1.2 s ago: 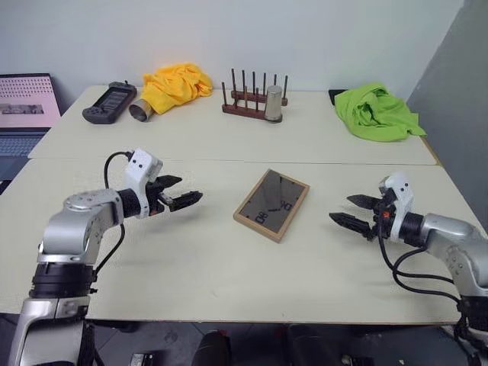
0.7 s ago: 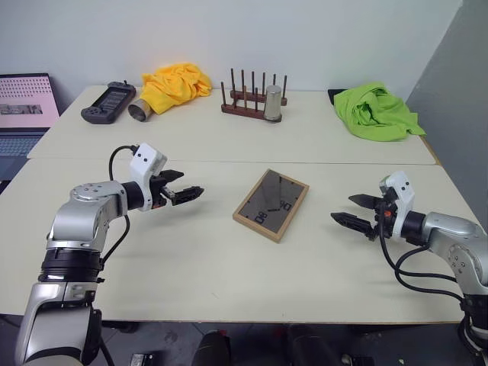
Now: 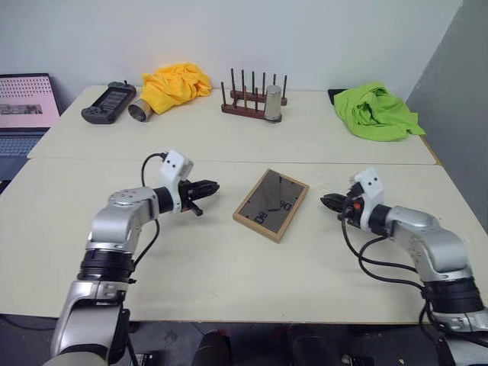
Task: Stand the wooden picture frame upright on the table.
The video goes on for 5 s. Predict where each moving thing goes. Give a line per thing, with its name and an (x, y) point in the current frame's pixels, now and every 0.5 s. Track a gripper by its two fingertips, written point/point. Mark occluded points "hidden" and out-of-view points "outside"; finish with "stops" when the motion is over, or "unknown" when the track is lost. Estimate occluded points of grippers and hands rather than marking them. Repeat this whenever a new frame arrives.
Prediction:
wooden picture frame: (271, 205) (270, 205) (272, 208) (268, 209) (263, 210) (258, 210) (251, 203) (246, 195) (242, 189) (241, 187) (242, 195)
left gripper: (217, 183)/(220, 187) (237, 199)/(240, 201) (243, 216)/(246, 218) (245, 221)/(248, 221) (247, 225)/(250, 221) (249, 228)/(252, 220) (245, 222)/(249, 217) (241, 216)/(244, 214) (237, 212)/(240, 210) (235, 211)/(239, 209) (236, 219)/(239, 217)
right gripper: (323, 196)/(320, 200) (305, 195)/(303, 196) (297, 194)/(296, 197) (293, 198)/(291, 200) (289, 202)/(287, 205) (285, 207)/(284, 209) (281, 194)/(278, 199) (281, 178)/(275, 188) (271, 169)/(260, 184) (246, 172)/(229, 196) (276, 183)/(264, 206)

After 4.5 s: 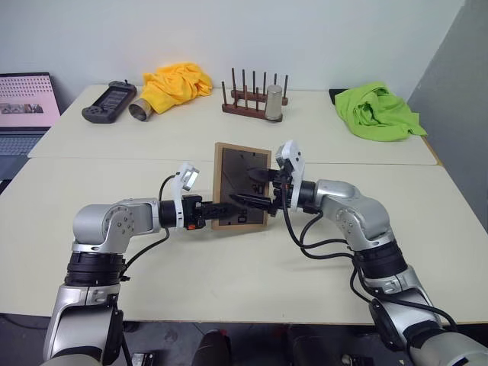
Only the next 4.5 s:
wooden picture frame: (241, 187) (242, 195) (244, 200) (246, 202) (243, 204) (246, 207) (250, 211) (248, 201) (245, 184) (240, 185)
left gripper: (235, 211)/(239, 209) (236, 219)/(239, 217) (238, 225)/(241, 222) (239, 228)/(242, 224) (237, 229)/(240, 224) (239, 231)/(242, 225) (242, 234)/(246, 227) (218, 215)/(230, 213) (185, 187)/(209, 199) (180, 178)/(206, 193)
right gripper: (246, 172)/(229, 196) (276, 183)/(264, 206) (281, 188)/(268, 211) (264, 180)/(245, 205) (293, 173)/(280, 200) (277, 175)/(274, 203) (262, 187)/(266, 207) (260, 194)/(260, 203) (253, 195)/(251, 202) (248, 197)/(245, 203)

